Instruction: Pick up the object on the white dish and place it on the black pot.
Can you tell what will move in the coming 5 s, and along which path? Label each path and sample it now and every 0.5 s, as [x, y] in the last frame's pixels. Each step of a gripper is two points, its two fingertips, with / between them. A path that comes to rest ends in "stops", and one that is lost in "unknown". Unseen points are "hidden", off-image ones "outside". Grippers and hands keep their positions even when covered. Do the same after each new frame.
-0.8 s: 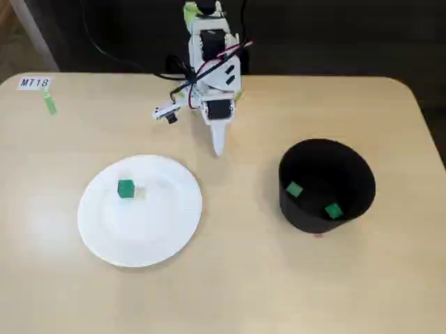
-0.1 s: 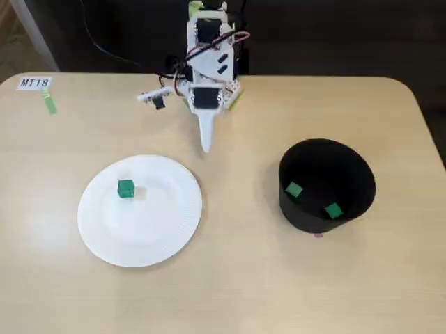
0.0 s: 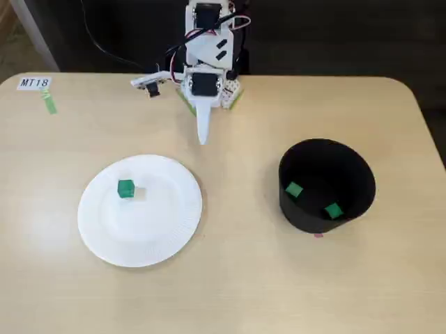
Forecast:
green cube: [126, 189] [126, 189] [126, 189] [126, 189] [126, 189] [126, 189] [125, 188] [104, 196] [185, 153] [326, 118] [330, 144]
white robot gripper: [203, 145]/[203, 142] [160, 138]/[162, 135] [140, 163]/[142, 160] [122, 186]/[125, 180] [117, 202]/[125, 181] [121, 209]/[127, 185] [121, 202]/[127, 185] [98, 208]/[107, 195] [186, 159]/[181, 156] [340, 120]/[316, 131] [342, 147]/[322, 151]

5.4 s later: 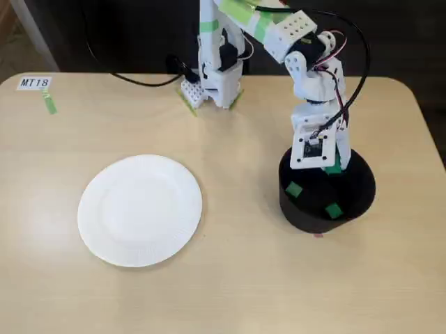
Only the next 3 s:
green cube: [333, 164] [325, 190] [318, 205] stops
white robot gripper: [344, 168]/[326, 168] [332, 167]/[308, 165] [271, 164]/[268, 159] [208, 141]/[208, 138] [209, 147]/[209, 144] [210, 153]/[210, 150] [211, 156]/[211, 153]

